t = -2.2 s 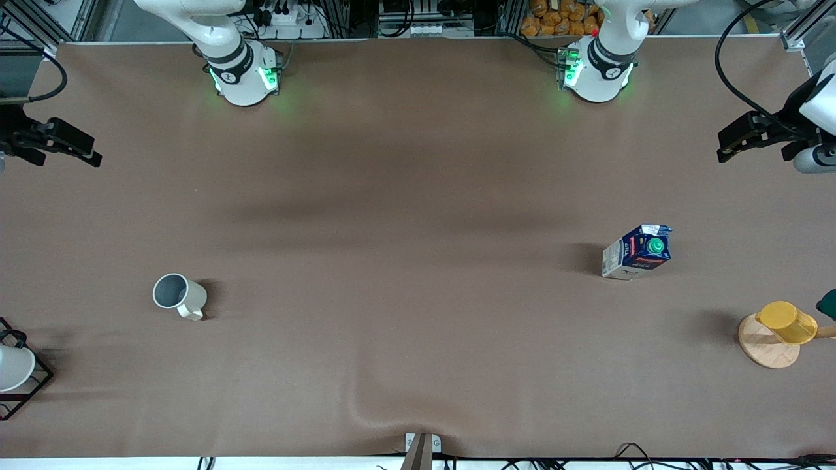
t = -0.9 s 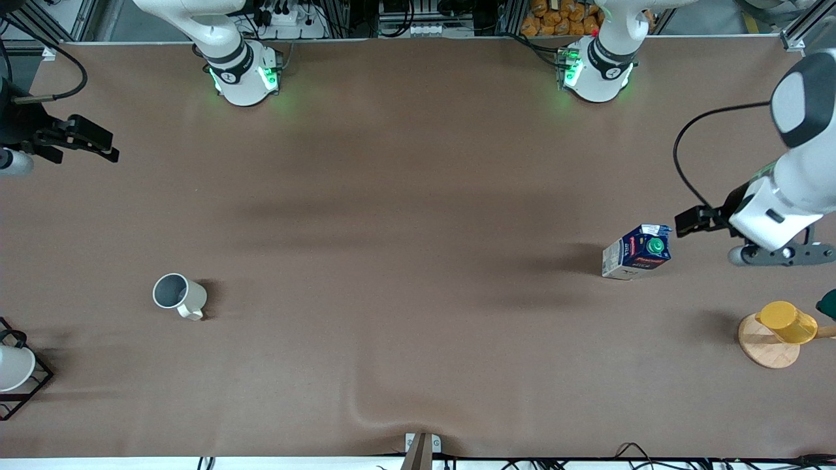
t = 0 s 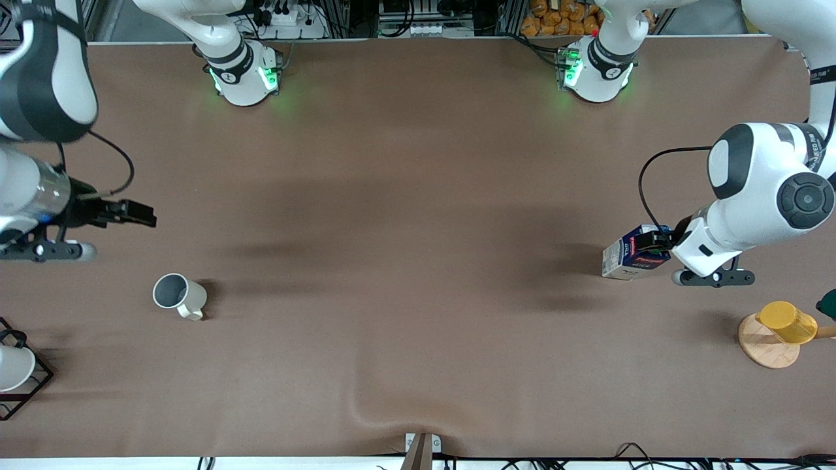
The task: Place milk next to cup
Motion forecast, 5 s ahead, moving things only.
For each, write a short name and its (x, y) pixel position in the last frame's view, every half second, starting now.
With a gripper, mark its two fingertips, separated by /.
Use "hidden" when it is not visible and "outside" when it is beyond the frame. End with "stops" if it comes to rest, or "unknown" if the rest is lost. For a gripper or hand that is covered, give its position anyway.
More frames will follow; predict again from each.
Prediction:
white mug: (179, 295) (179, 295) (179, 295) (179, 295) (181, 294) (190, 291) (206, 286) (260, 278) (358, 268) (414, 265) (436, 268)
blue and white milk carton: (636, 252) (636, 252) (636, 252) (637, 253) (646, 252) (658, 246) (665, 240) (673, 231) (678, 221) stops
robot's left gripper: (641, 248)/(682, 248) (635, 243)/(676, 242) (635, 241)/(671, 241) (642, 242)/(663, 242) (652, 242)/(671, 242) (669, 233)/(689, 232) (679, 224)/(700, 224) (681, 217)/(701, 217) (689, 206)/(710, 205) stops
robot's right gripper: (108, 224)/(153, 223) (117, 260)/(158, 259) (128, 297)/(165, 281) (142, 301)/(175, 284) (154, 298)/(172, 289) (162, 299)/(164, 298) (164, 296)/(166, 295) (243, 291)/(245, 290) (351, 281)/(352, 280) (402, 275)/(402, 273) (419, 277)/(420, 275)

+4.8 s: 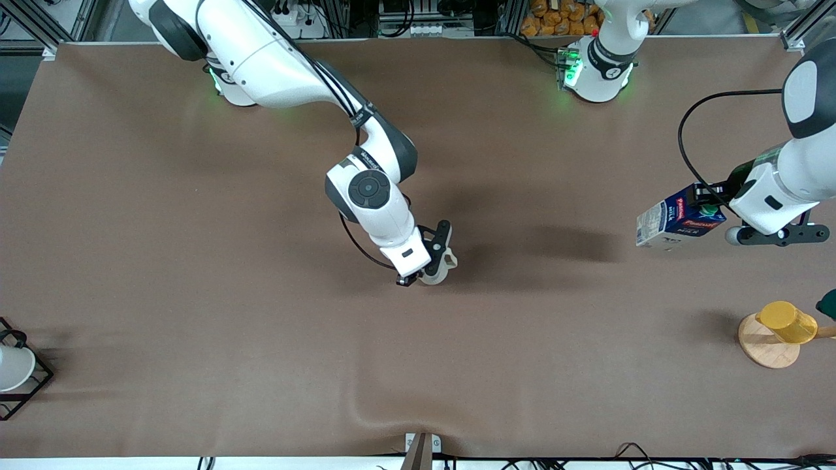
blue and white milk carton: (681, 218) (679, 217) (643, 213) (582, 211) (519, 209) (463, 209) (451, 215) (440, 221) stops
robot's left gripper: (690, 204)/(711, 203) (689, 203)/(710, 202) (655, 199)/(676, 198) (596, 187)/(617, 186) (515, 180)/(534, 177) (455, 194)/(472, 189) (436, 207)/(453, 203) (428, 209)/(445, 206) (426, 215)/(446, 210) (414, 221)/(453, 212) (485, 222)/(530, 210)
robot's right gripper: (419, 275)/(419, 273) (419, 282)/(422, 275) (417, 299)/(428, 267) (368, 324)/(390, 288) (256, 310)/(291, 278) (140, 243)/(184, 224) (85, 178)/(134, 174) (57, 158)/(107, 161) (46, 156)/(97, 160) (45, 152)/(96, 156) (44, 147)/(94, 153)

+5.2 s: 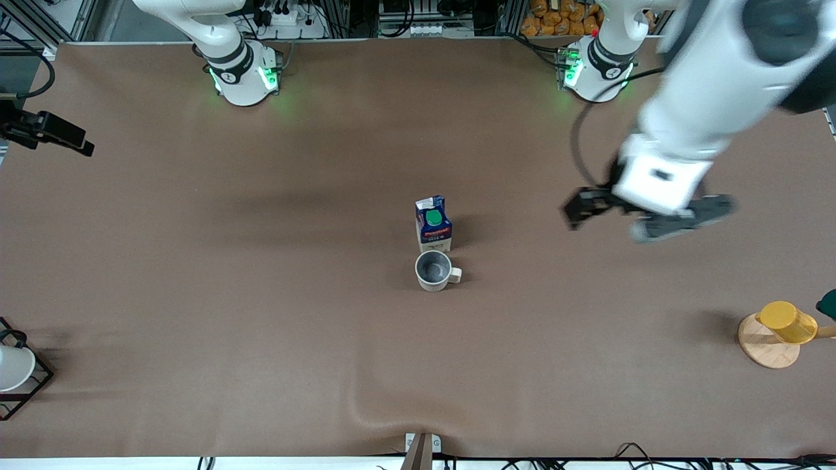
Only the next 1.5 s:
robot's left gripper: (573, 225)/(621, 211) (651, 220)/(701, 207) (707, 186)/(761, 180) (687, 172)/(742, 169)

